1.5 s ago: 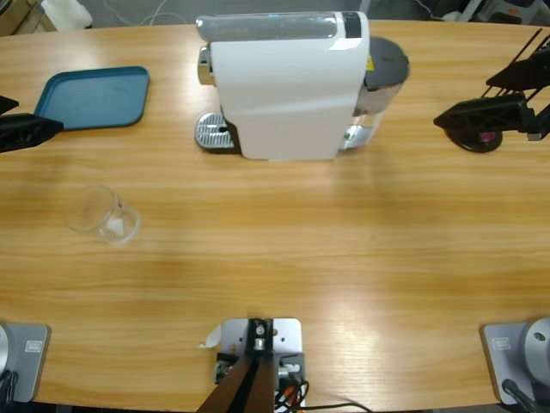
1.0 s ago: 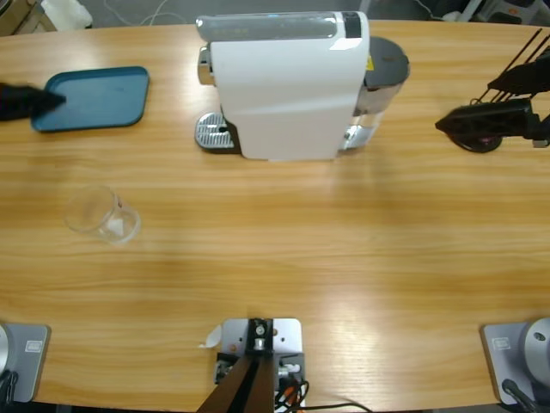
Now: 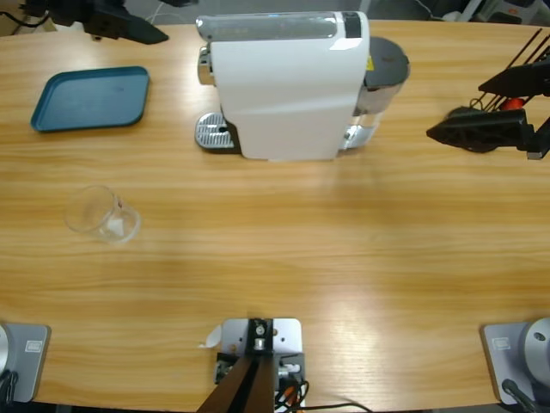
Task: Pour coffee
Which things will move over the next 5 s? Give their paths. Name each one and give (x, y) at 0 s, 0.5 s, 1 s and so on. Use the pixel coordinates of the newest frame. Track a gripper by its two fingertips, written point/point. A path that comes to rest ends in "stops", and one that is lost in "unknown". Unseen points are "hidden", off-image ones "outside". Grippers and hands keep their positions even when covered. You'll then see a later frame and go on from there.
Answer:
silver coffee machine lever: (266, 27) (266, 27) (266, 27) (267, 26) (313, 4) (332, 3) stops
red coffee capsule: (512, 108) (512, 108) (512, 108) (512, 108) (512, 108) (512, 108) (512, 108) (512, 108) (512, 108) (513, 108) (530, 89)
robot's left gripper: (161, 34)/(186, 2) (193, 36)/(202, 24) (200, 24)/(200, 24) (201, 19)/(201, 19) outside outside (97, 66)/(131, 117) (95, 70)/(129, 122) (95, 71)/(129, 123) (96, 77)/(130, 129) (100, 98)/(132, 148)
robot's right gripper: (441, 130)/(492, 87) (437, 131)/(488, 88) (435, 130)/(485, 88) (435, 133)/(484, 91) (435, 133)/(484, 91) (497, 98)/outside (512, 108)/outside (507, 113)/(544, 118) (508, 112)/(542, 118) (520, 116)/(520, 116) (521, 113)/(521, 113)

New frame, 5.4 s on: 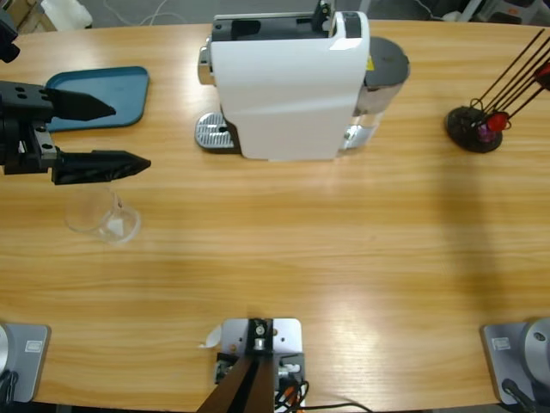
red coffee capsule: (544, 75) hidden hidden hidden (225, 9) hidden hidden hidden hidden hidden hidden
robot's left gripper: (102, 111)/(134, 161) (94, 124)/(125, 176) (17, 119)/(43, 181) (5, 120)/(31, 181) (10, 128)/(36, 188) (4, 127)/(30, 188) (3, 132)/(28, 193) (1, 132)/(27, 193) outside/(1, 204) outside outside
robot's right gripper: outside outside outside outside (245, 11)/(245, 10) (256, 21)/(256, 20) (249, 60)/outside (228, 17)/outside (333, 88)/(333, 88) outside outside

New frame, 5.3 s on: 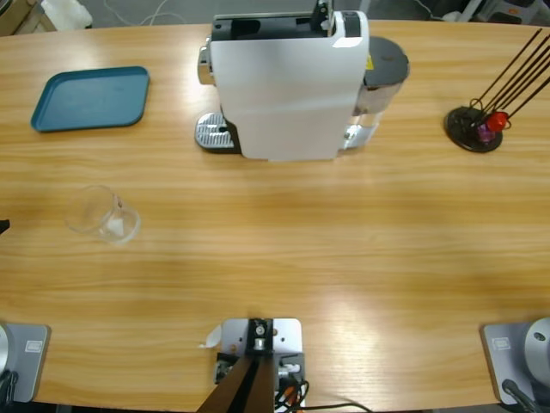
silver coffee machine lever: (330, 3) (333, 3) (329, 3) (321, 3) (294, 6) (264, 17) (263, 19) (263, 20) (265, 23) (266, 25) (266, 27)
robot's left gripper: outside outside outside outside outside outside outside outside outside outside/(9, 208) (62, 200)/(106, 218)
robot's right gripper: outside outside outside outside outside (227, 14)/(227, 14) (224, 24)/(224, 24) (231, 42)/(231, 42) (203, 37)/(267, 20) (268, 29)/outside (285, 70)/(347, 26)

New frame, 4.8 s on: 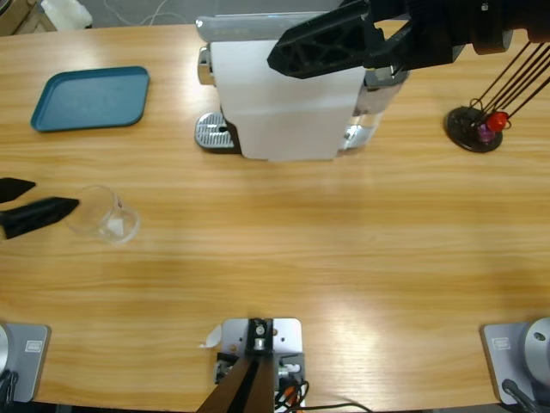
clear glass cup: (103, 215) (103, 215) (106, 216) (143, 134) (177, 119) (192, 115) (200, 113) stops
robot's left gripper: (21, 189)/(61, 208) (78, 208)/(108, 222) (101, 215)/(101, 215) (136, 128)/(136, 128) (174, 111)/(174, 111) (192, 110)/(192, 110) (201, 100)/(205, 108) (195, 89)/(213, 120) (140, 65)/(167, 93) (85, 141)/(125, 158) (65, 198)/(107, 211)
robot's right gripper: (283, 62)/(347, 19) (284, 79)/(344, 35) (280, 87)/(339, 42) (288, 78)/(345, 38) (300, 74)/(353, 38) (310, 62)/(364, 31) (311, 61)/(364, 29) (311, 64)/(363, 32) (322, 31)/(374, 0) outside outside

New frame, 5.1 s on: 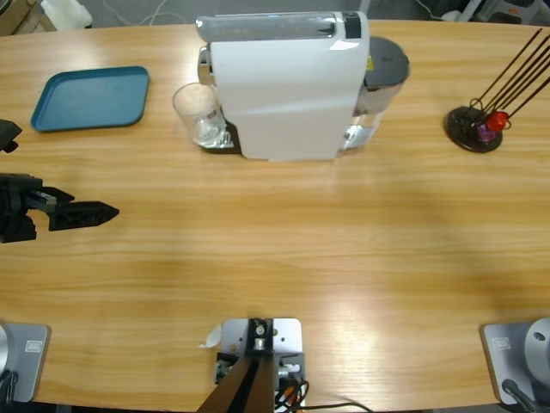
robot's left gripper: (65, 199)/(107, 212) (65, 200)/(107, 214) (65, 200)/(107, 214) (65, 200)/(107, 214) (67, 196)/(108, 215) (80, 187)/(112, 218) (83, 178)/(114, 212) (85, 172)/(115, 207) (85, 173)/(116, 208) (90, 146)/(126, 171) (93, 148)/(129, 172)
robot's right gripper: outside outside outside (358, 9)/(358, 9) outside (360, 137)/(400, 99) (367, 186)/(398, 139) (377, 189)/(409, 141) (407, 147)/(407, 147) outside outside

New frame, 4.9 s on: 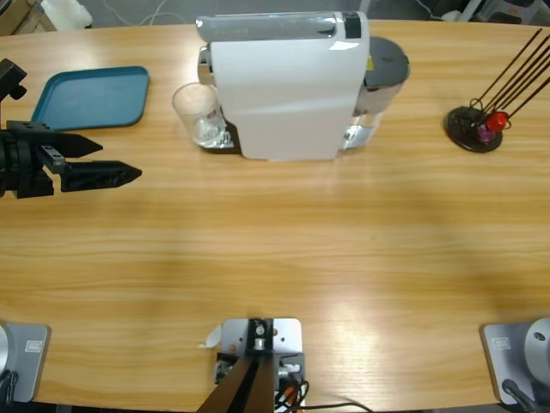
robot's left gripper: (91, 147)/(128, 172) (91, 147)/(128, 169) (93, 147)/(130, 169) (94, 145)/(131, 168) (94, 147)/(131, 169) (94, 148)/(131, 170) (94, 148)/(131, 170) (94, 149)/(131, 172) (96, 156)/(131, 182) (99, 149)/(133, 177) (105, 146)/(139, 176)
robot's right gripper: outside outside (359, 1)/(359, 1) (355, 6)/(355, 6) (353, 11)/(353, 11) (353, 17)/(353, 17) outside outside (344, 165)/(381, 116) (343, 170)/(381, 126) (342, 169)/(381, 125)

